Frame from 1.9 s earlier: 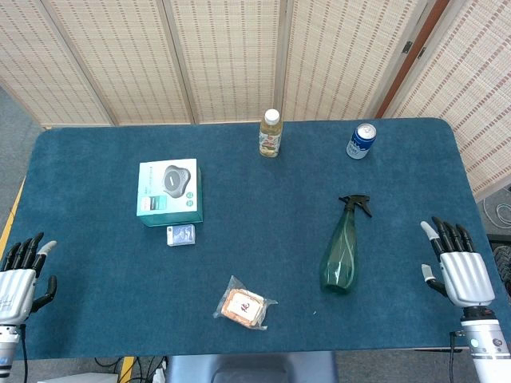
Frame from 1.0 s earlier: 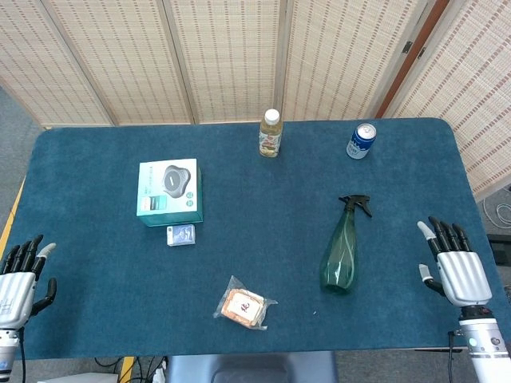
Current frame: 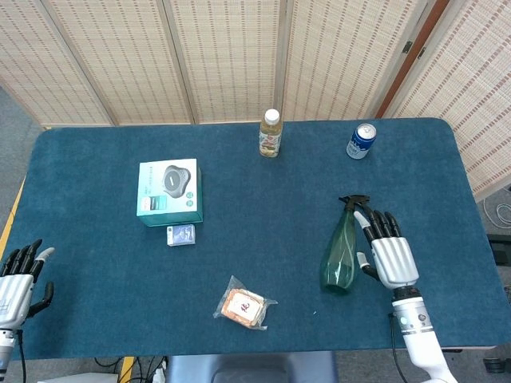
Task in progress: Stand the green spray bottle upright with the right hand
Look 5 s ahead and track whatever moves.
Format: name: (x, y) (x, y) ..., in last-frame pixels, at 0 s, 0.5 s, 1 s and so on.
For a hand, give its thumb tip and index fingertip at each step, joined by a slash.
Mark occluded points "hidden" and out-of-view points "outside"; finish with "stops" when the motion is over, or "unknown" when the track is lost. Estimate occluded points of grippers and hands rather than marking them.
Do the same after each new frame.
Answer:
green spray bottle: (342, 251) (342, 251) (342, 251) (346, 244) (366, 228) (371, 227) stops
left robot hand: (50, 282)/(54, 249) (49, 286)/(53, 251) (38, 292)/(40, 259) (37, 296)/(39, 263) (49, 294)/(52, 261) (51, 293)/(55, 259) (47, 293)/(51, 259) (42, 296)/(48, 263) (39, 299)/(44, 267) (35, 301)/(41, 270) (33, 304)/(40, 274)
right robot hand: (359, 253)/(355, 212) (335, 260)/(328, 219) (317, 265)/(311, 227) (332, 269)/(327, 231) (392, 256)/(390, 218) (421, 224)/(423, 184) (403, 224)/(398, 181) (379, 230)/(371, 196) (363, 233)/(355, 203) (350, 232)/(343, 202) (343, 229)/(337, 198)

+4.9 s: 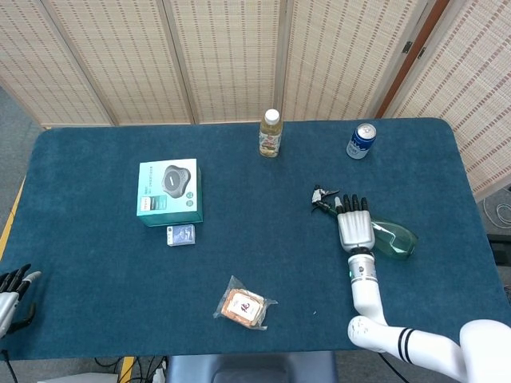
green spray bottle: (372, 227) (372, 227) (372, 229) (372, 230) (372, 230) (373, 231) (374, 233) (370, 230) (367, 226) (363, 220) (357, 216)
left robot hand: (33, 303)/(40, 273) (35, 307)/(43, 277) (37, 310)/(46, 280) (36, 313)/(46, 283) (36, 314)/(43, 286) (38, 316)/(45, 286) (37, 316)/(44, 286) (37, 316)/(44, 285) (37, 315)/(45, 284) (39, 313)/(48, 282) (41, 312)/(50, 282)
right robot hand: (343, 228)/(337, 198) (340, 234)/(339, 198) (340, 237)/(341, 198) (338, 233)/(338, 198) (331, 229)/(329, 194) (328, 229)/(327, 200) (326, 226)/(326, 204) (323, 222)/(324, 202) (321, 217)/(321, 198) (319, 210)/(317, 190) (317, 204)/(318, 184)

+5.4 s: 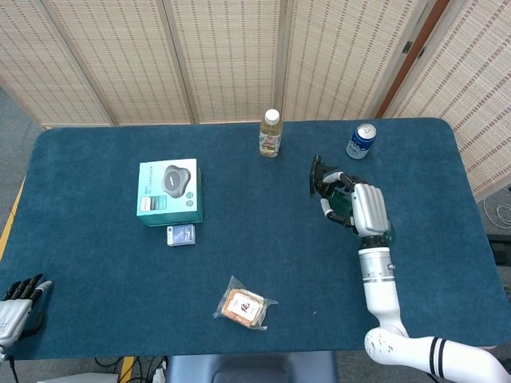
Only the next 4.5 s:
green spray bottle: (358, 213) (351, 213) (343, 218) (336, 224) (332, 229) (333, 232) (339, 233) stops
left robot hand: (42, 312)/(51, 282) (42, 312)/(51, 282) (45, 314)/(53, 284) (46, 314)/(54, 285) (46, 315)/(54, 285) (47, 316)/(56, 286) (53, 315)/(61, 286) (57, 313)/(65, 285) (57, 304)/(66, 274) (51, 285)/(60, 252)
right robot hand: (323, 199)/(324, 180) (325, 203)/(328, 181) (332, 208)/(338, 186) (334, 212)/(339, 190) (334, 219)/(339, 197) (338, 225)/(340, 204) (345, 229)/(344, 209) (350, 234)/(351, 211) (360, 241)/(366, 207) (387, 258)/(391, 221)

